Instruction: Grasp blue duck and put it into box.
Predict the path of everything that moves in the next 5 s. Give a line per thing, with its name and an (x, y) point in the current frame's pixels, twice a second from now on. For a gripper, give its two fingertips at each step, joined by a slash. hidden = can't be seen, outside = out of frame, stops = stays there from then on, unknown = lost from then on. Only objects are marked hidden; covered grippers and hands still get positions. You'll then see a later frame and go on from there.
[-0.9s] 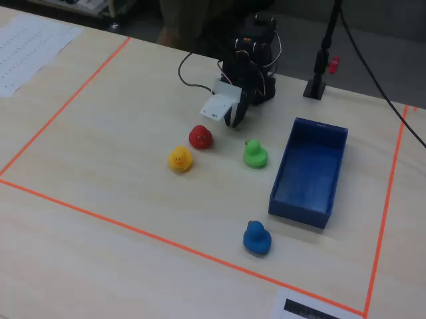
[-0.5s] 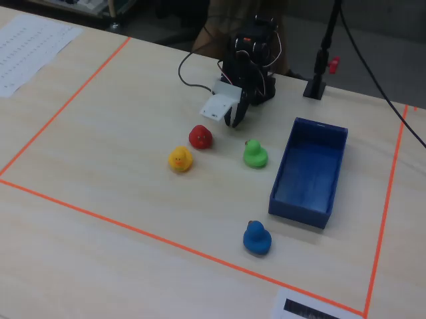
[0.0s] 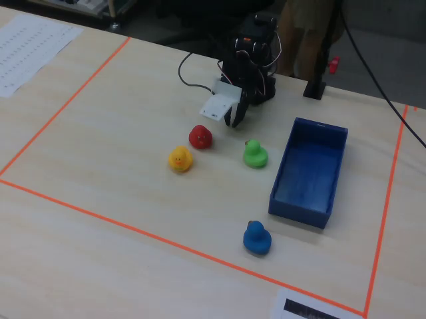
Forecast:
blue rubber duck: (257, 238) (257, 238) (257, 238) (257, 238) (257, 238) (257, 238) (257, 238) (254, 237) (291, 166) hidden (298, 163)
gripper: (230, 126)/(231, 127) (230, 126)/(231, 127) (232, 127)/(233, 127) (232, 127)/(232, 127) (212, 124)/(228, 131) (239, 195)/(262, 204) (245, 226)/(267, 235) (245, 236)/(253, 239) (268, 179)/(273, 181) (317, 146)/(322, 148) (277, 159)/(303, 168)

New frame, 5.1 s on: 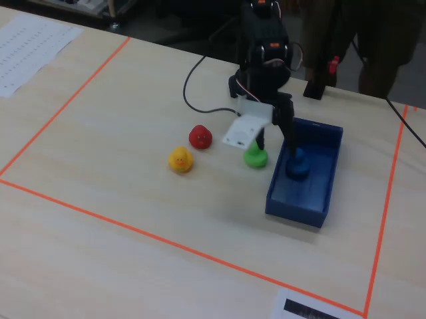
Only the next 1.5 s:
gripper: (264, 153)/(290, 161) (217, 127)/(217, 127) (226, 132)/(226, 132) (230, 126)/(231, 127)

